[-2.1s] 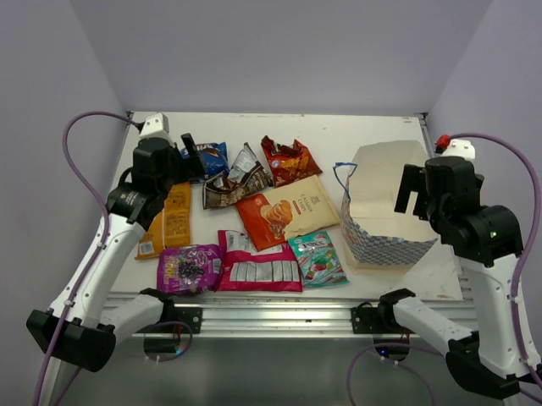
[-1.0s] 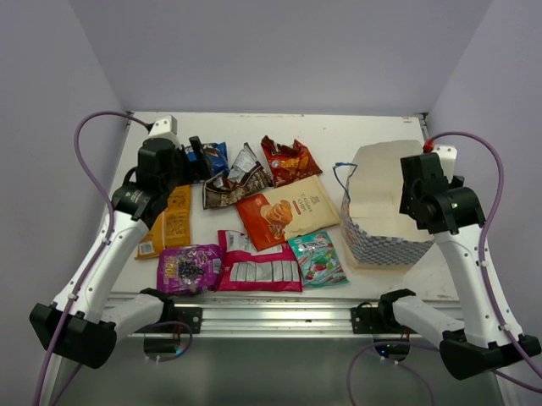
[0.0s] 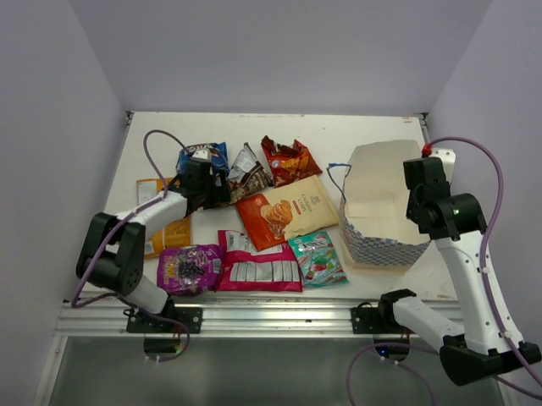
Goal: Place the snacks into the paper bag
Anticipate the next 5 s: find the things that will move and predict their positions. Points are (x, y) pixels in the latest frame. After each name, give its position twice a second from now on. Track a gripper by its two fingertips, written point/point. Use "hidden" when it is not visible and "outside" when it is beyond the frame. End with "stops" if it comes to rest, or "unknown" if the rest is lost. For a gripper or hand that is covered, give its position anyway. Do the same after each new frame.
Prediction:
brown potato chip bag: (238, 180) (248, 153) (261, 99) (369, 152) (370, 208) (385, 224) stops
cream and orange cassava chips bag: (288, 212) (287, 214) (286, 217) (285, 217) (285, 217) (285, 217) (287, 217) (291, 217) (266, 117) (337, 121) (372, 143)
robot's left gripper: (201, 199)/(228, 195) (216, 193)/(216, 193) (263, 74)/(263, 74) (389, 122)/(389, 122) (372, 167)/(389, 178) (209, 151)/(237, 145) (229, 217)/(252, 219) (244, 220)/(244, 220) (302, 73)/(302, 73) (382, 78)/(382, 78) (403, 88)/(403, 88)
robot's right gripper: (427, 211)/(427, 211) (426, 210)/(426, 210) (419, 209)/(419, 209) (415, 209)/(415, 209) (415, 209)/(415, 209) (414, 209)/(414, 209) (413, 209)/(413, 209) (413, 210)/(413, 210) (413, 210)/(413, 210) (414, 211)/(414, 211) (417, 217)/(417, 217)

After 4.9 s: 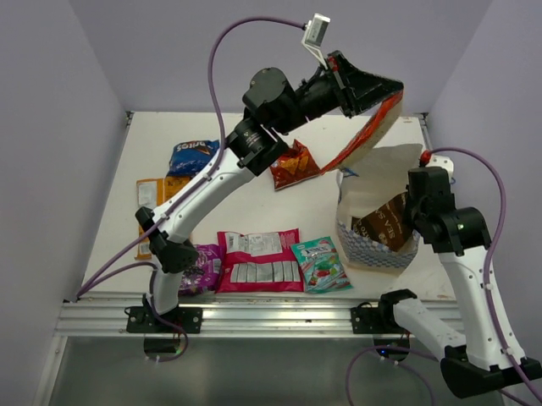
brown potato chip bag: (386, 223) (389, 232) (389, 232) (389, 232) (391, 231) (394, 229) (393, 230) (392, 230) (390, 231) (390, 231) (392, 238)
cream and orange cassava chips bag: (368, 134) (384, 171) (385, 157) (385, 167) (373, 188) (361, 208) (359, 212) (358, 213) (358, 216) (364, 224) (382, 230)
pink and white snack bag: (259, 261) (259, 261) (259, 261) (259, 261) (259, 261) (259, 261) (277, 226) (305, 169) (346, 137) (374, 164) (394, 191)
purple candy bag: (189, 269) (189, 269) (189, 269) (189, 269) (189, 269) (189, 269) (220, 253) (270, 226) (309, 205) stops
blue checkered paper bag: (380, 207) (385, 217) (385, 218) (385, 218) (385, 217) (385, 215) (385, 215) (384, 214) (384, 214) (385, 214) (388, 215)
robot's left gripper: (402, 83)/(402, 83) (415, 122)/(415, 122) (418, 99)/(418, 99) (420, 118)/(420, 118) (391, 160)/(413, 172) (265, 153)/(301, 153) (214, 259)/(243, 263) (250, 230)/(250, 230) (318, 119)/(318, 119) (381, 160)/(381, 160) (396, 190)/(396, 190)
robot's right gripper: (416, 216)/(416, 216) (418, 222)/(418, 222) (418, 223)/(418, 223) (418, 223)/(418, 223) (418, 223)/(418, 223) (417, 223)/(417, 223) (411, 222)/(411, 222) (410, 222)/(410, 222) (411, 223)/(411, 223) (413, 226)/(413, 226) (419, 236)/(420, 236)

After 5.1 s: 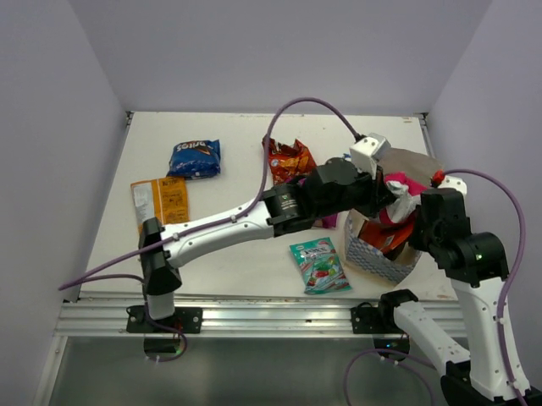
cream and orange cassava chips bag: (388, 232) (401, 227) (401, 226) (401, 224) (400, 224) (400, 224) (400, 224) (401, 225) (402, 223) (404, 218) (404, 218)
pink and white snack bag: (398, 197) (370, 220) (360, 220) (359, 219) (359, 219) (359, 219) (359, 219) (358, 216) (355, 207) (354, 201) (354, 201)
purple candy bag: (312, 204) (309, 202) (310, 203) (310, 204) (313, 196) (333, 142) (399, 169) (375, 212) (359, 217) stops
blue checkered paper bag: (390, 216) (385, 219) (382, 220) (380, 220) (380, 220) (380, 220) (380, 220) (380, 221) (378, 221) stops
robot's left gripper: (395, 197)/(395, 197) (372, 223)/(388, 233) (276, 133)/(316, 132) (273, 198)/(301, 202) (292, 202)/(296, 202) (307, 156)/(308, 156) (376, 165)/(376, 165) (370, 212)/(370, 212) (349, 198)/(381, 217) (257, 236)/(287, 240) (292, 257)/(316, 265)

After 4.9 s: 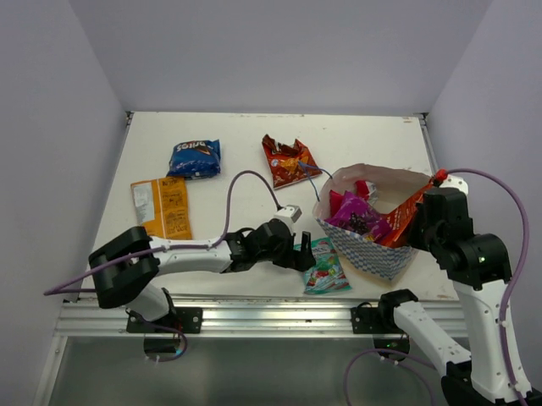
teal Fox's candy bag: (322, 266) (324, 266) (304, 194) (369, 185) (371, 226) stops
blue Doritos bag: (195, 159) (195, 159) (195, 159) (195, 159) (195, 159) (195, 159) (195, 162) (211, 168) (281, 172) (335, 180) (356, 193)
robot's left gripper: (290, 255)/(314, 262) (309, 260)/(309, 260) (304, 203)/(304, 203) (364, 181)/(365, 182) (335, 162)/(365, 176) (184, 139)/(211, 131) (182, 157)/(190, 155) (194, 147)/(194, 147) (275, 123)/(275, 124) (346, 189)/(346, 189) (380, 185)/(380, 186)

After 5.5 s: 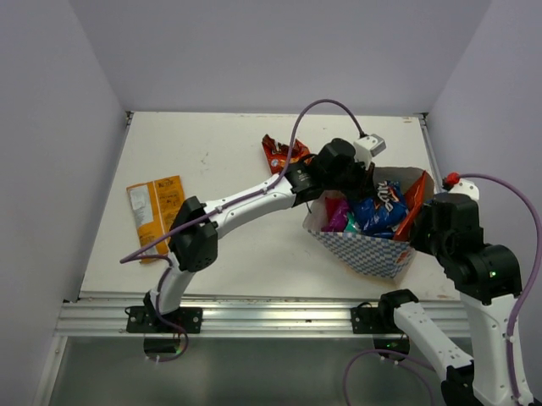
red Doritos bag: (290, 162) (290, 163) (290, 163) (290, 163) (298, 165) (317, 172) (355, 189) (378, 205) (386, 221) (382, 218) (380, 217)
robot's left gripper: (375, 195)/(375, 195) (374, 155)/(400, 175) (239, 139)/(265, 134) (255, 155)/(279, 150) (270, 164)/(292, 160) (288, 164)/(289, 164) (352, 140)/(353, 140) (379, 214)/(379, 214) (377, 210)/(400, 224) (212, 164)/(245, 152) (154, 226)/(178, 208)

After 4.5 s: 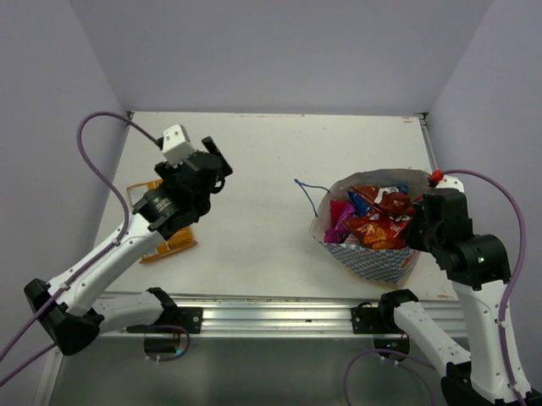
yellow-orange snack bag: (160, 218) (160, 218) (228, 196) (297, 173) (360, 174) (389, 199) (378, 196) (379, 204) (375, 208) (370, 209) (370, 209)
robot's left gripper: (190, 174)/(221, 158) (155, 228)/(178, 210) (168, 222)/(169, 222) (245, 154)/(246, 154) (360, 210)/(360, 210) (384, 207)/(385, 207) (360, 211)/(361, 211) (359, 224)/(359, 224) (340, 200)/(363, 228) (279, 185)/(307, 193) (300, 208)/(322, 211)

